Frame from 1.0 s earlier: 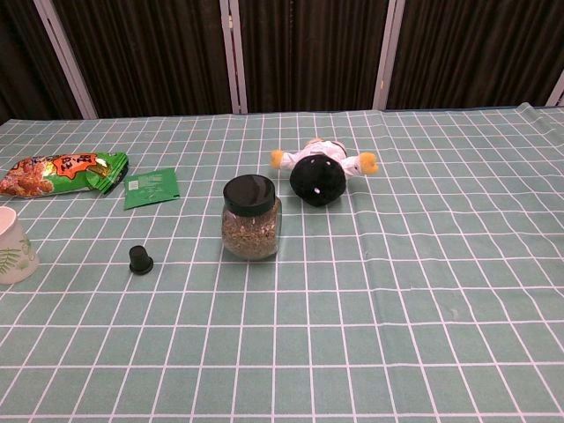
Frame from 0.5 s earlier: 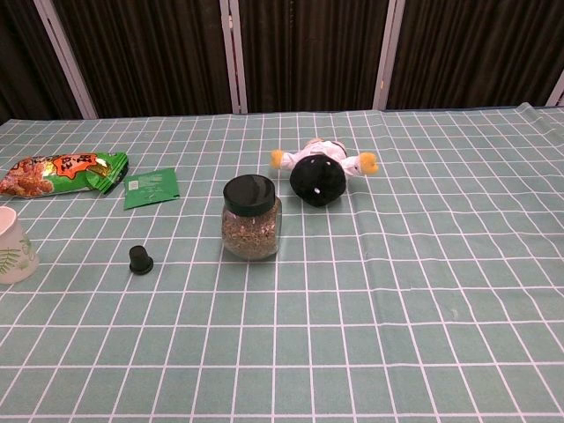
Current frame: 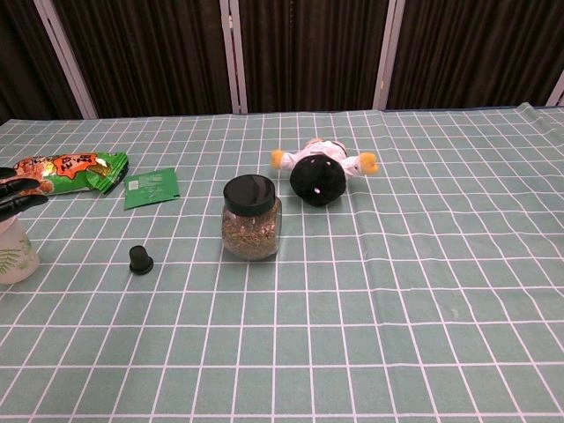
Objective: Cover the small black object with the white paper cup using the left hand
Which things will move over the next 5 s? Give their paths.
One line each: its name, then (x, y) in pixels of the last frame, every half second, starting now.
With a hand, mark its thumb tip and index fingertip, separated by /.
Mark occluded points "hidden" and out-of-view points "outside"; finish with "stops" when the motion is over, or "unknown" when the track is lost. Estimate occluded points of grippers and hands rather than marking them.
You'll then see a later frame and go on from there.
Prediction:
white floral paper cup: (8, 245) (8, 245) (6, 236) (32, 206) (74, 201) (104, 210) (100, 216) (97, 225) (92, 221) (98, 192) (119, 180)
left robot hand: (0, 251)/(48, 199) (0, 264)/(70, 219) (0, 250)/(26, 219) (28, 223)/(36, 182) (71, 205)/(65, 166) (79, 213)/(83, 136) (76, 233)/(124, 157) (95, 252)/(142, 187) (100, 247)/(124, 199) (115, 210)/(120, 163) (139, 190)/(127, 142)

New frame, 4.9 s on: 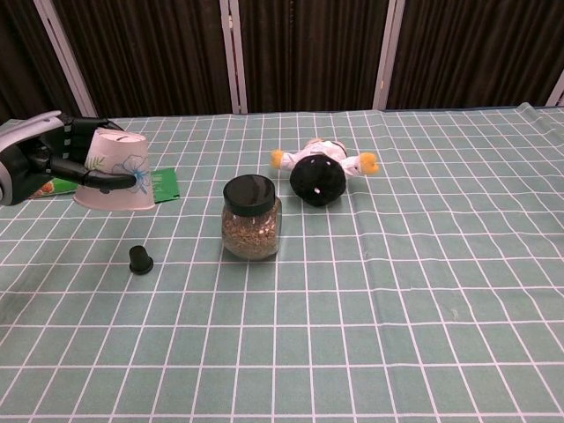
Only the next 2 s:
white floral paper cup: (116, 171) (132, 217) (138, 226) (140, 235) (141, 239)
left robot hand: (136, 181)/(123, 132) (151, 226)/(140, 179) (155, 237)/(145, 189) (121, 219)/(121, 143) outside

